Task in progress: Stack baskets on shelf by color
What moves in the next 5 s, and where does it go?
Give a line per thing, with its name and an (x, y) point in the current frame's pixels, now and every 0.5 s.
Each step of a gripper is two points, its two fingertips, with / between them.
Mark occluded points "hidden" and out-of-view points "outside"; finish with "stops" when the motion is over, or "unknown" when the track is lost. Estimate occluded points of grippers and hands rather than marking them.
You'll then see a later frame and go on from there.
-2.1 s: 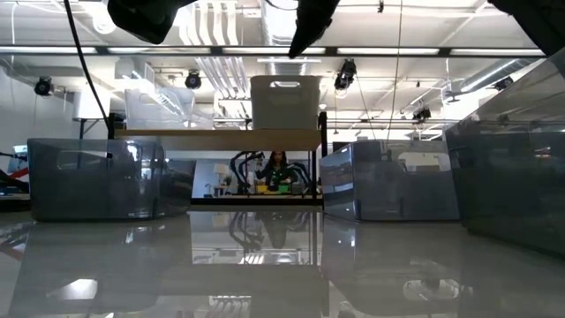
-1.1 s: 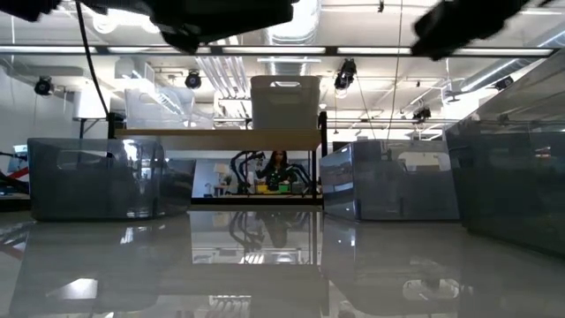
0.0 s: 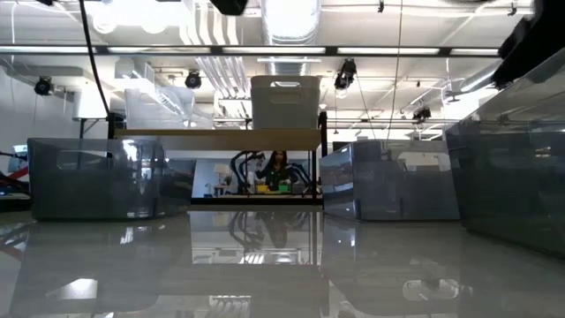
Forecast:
smoky gray translucent basket: (525, 168) (525, 168) (518, 164) (512, 160) (486, 124) (455, 79) (238, 26) (126, 74) (112, 112) (102, 144) (99, 159)
robot's left gripper: outside outside outside outside outside outside outside (105, 58)/(105, 58) (81, 89)/(81, 89) (78, 108)/(66, 107) (142, 42)/(133, 25)
robot's right gripper: (489, 65)/(489, 65) outside/(558, 29) outside outside outside outside outside outside outside outside outside

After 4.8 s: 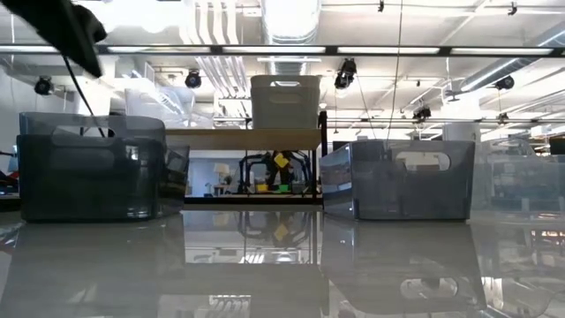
blue-gray translucent basket: (397, 180) (397, 180) (396, 180) (395, 180) (384, 180) (367, 180) stops
clear plastic basket: (521, 178) (521, 178) (520, 178) (522, 176) (502, 153) (356, 141) (188, 166) (177, 163) (177, 163) (160, 137) (193, 33)
robot's left gripper: (93, 74)/(82, 64) outside outside outside outside outside outside outside (114, 59)/outside (85, 141)/(74, 137) outside
robot's right gripper: outside (524, 87)/(520, 85) (484, 108)/(477, 110) (500, 138)/(499, 139) outside outside outside outside/(551, 0) outside outside outside

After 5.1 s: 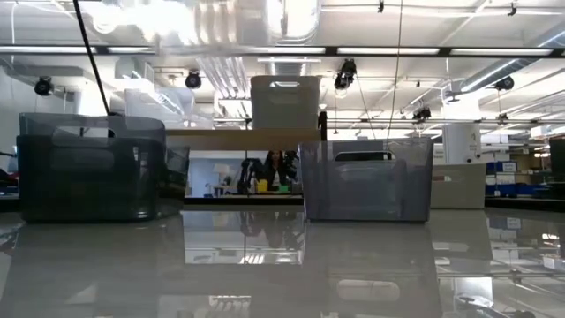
clear plastic basket: (203, 9) (177, 2) (172, 49) (168, 78) (166, 79) (166, 87) (167, 95) (167, 100) stops
robot's left gripper: outside outside (173, 48)/(173, 48) (169, 61)/(169, 61) (160, 63)/(160, 63) (160, 64)/(159, 64) (164, 59)/(161, 61) (172, 47)/(173, 45) (224, 9)/(222, 7) outside outside
robot's right gripper: outside outside outside outside outside outside outside outside outside (457, 106)/(457, 106) (438, 142)/(439, 140)

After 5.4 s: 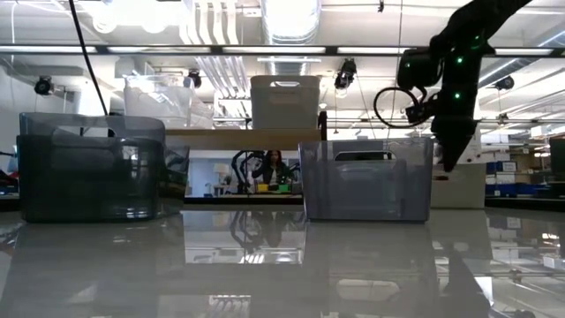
beige plastic basket: (446, 186) (446, 180) (496, 159) (495, 125) (352, 131) (238, 145) (169, 154) (169, 154) (168, 154) (172, 138) (216, 57)
robot's left gripper: outside outside outside outside outside outside outside (220, 39)/outside (207, 132)/(221, 116) (167, 157)/(166, 156) outside
robot's right gripper: (436, 156)/(438, 156) (433, 154)/(433, 154) (509, 116)/(509, 116) outside outside outside outside outside outside stops

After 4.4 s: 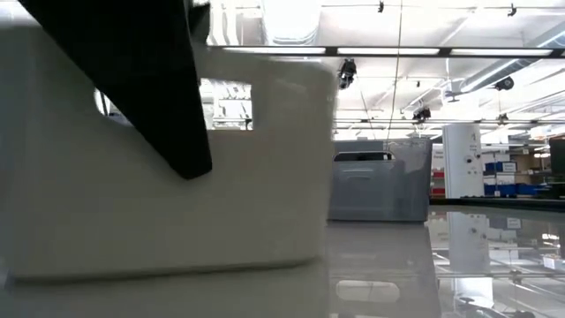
beige plastic basket: (163, 154) (207, 73) (280, 15) (282, 11) (279, 32) (279, 58) (280, 84) (280, 95) (280, 95) (277, 94) (276, 80)
stack of beige plastic baskets: hidden hidden (285, 103) (285, 103) (284, 103) (282, 103) (281, 103) (281, 103) (281, 103) (276, 104) (267, 104)
robot's left gripper: (179, 171)/(179, 170) outside outside outside (280, 46)/(280, 46) (277, 49)/(277, 49) (277, 44)/(276, 44) (267, 39)/(272, 41) (250, 66)/(259, 64) (244, 84)/(252, 85) (252, 70)/(252, 70)

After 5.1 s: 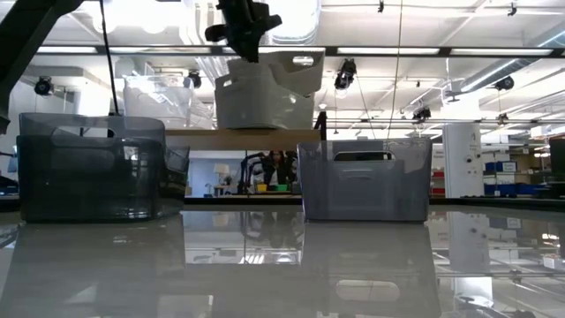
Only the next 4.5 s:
beige plastic basket: (276, 77) (260, 64) (261, 74) (262, 83) (262, 83) (266, 85) (276, 89) stops
stack of beige plastic baskets: (265, 103) (265, 103) (264, 103) (263, 102) (263, 102) (267, 103) (276, 103) stops
robot's left gripper: (253, 66)/(253, 66) (242, 56)/(242, 56) (242, 70)/(242, 70) (235, 56)/(243, 51) outside (231, 78)/(231, 79) (298, 65)/(299, 66) (313, 42)/(314, 42) (242, 55)/(243, 55) (222, 82)/(224, 83)

